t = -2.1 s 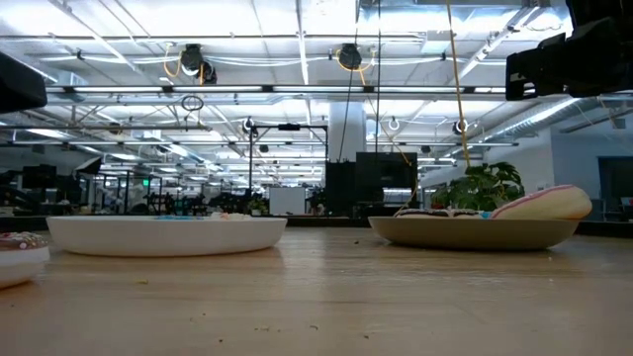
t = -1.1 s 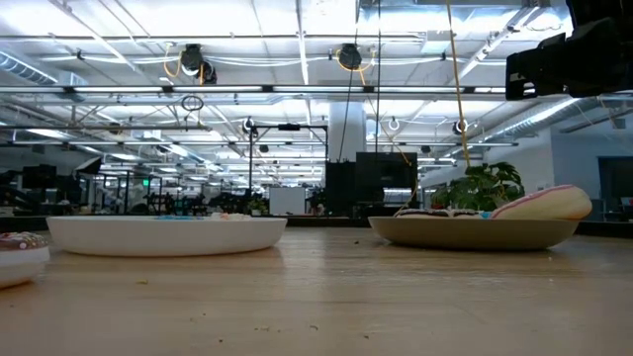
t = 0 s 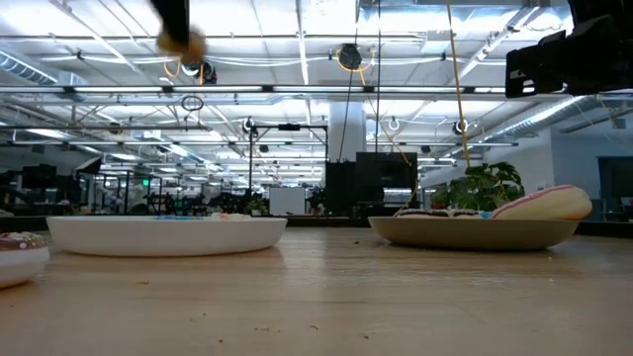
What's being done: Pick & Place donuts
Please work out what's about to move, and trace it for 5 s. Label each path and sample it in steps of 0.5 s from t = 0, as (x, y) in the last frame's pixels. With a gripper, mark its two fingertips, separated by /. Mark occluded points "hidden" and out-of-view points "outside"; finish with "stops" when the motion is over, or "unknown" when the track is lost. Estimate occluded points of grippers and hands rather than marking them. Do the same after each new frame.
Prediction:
red frosted donut: (182, 44) (136, 201) (132, 220) (134, 222) stops
chocolate donut with sprinkles: (5, 260) (5, 260) (5, 260) (5, 260) (5, 260) (5, 260) (5, 260) (5, 260) (6, 260) (13, 240) (22, 215)
robot's left gripper: (185, 48)/(185, 47) (137, 205)/(136, 206) (131, 226)/(126, 227) (148, 203)/(123, 211) (166, 91)/(141, 78) (78, 65)/(75, 64) (27, 169)/(12, 169) (69, 174)/outside (55, 211)/outside (40, 264)/outside (26, 216)/(18, 216)

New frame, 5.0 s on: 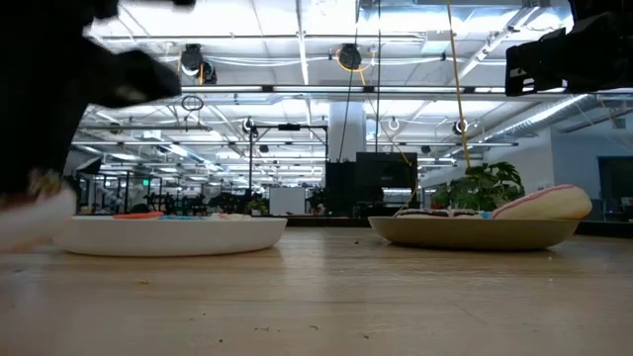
chocolate donut with sprinkles: (22, 215) (75, 148) (127, 81) (118, 155) (115, 204) (113, 222) (111, 229) stops
robot's left gripper: (26, 216)/(18, 216) outside outside (126, 154)/(125, 154) (113, 213)/(111, 213) (118, 230)/(114, 230) (123, 230)/(102, 231) (130, 147)/(106, 137) outside (182, 26)/(182, 26) (170, 56)/(170, 56)
robot's right gripper: (498, 55)/(498, 55) (498, 55)/(498, 55) (498, 57)/(498, 57) (498, 57)/(498, 57) (498, 57)/(498, 57) (498, 57)/(498, 57) (498, 57)/(498, 57) (498, 57)/(498, 57) (498, 57)/(498, 57) (486, 59)/(486, 59) (476, 60)/(476, 60)

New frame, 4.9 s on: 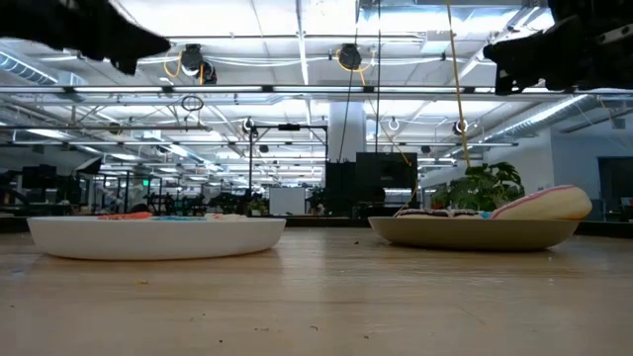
robot's left gripper: (174, 44)/(174, 44) (153, 76)/(153, 76) (158, 107)/(158, 107) (161, 118)/(161, 118) (162, 112)/(160, 111) stops
robot's right gripper: (476, 54)/(476, 54) (494, 72)/(494, 72) (487, 96)/(487, 96) (488, 88)/(488, 88) (488, 83)/(488, 83) stops

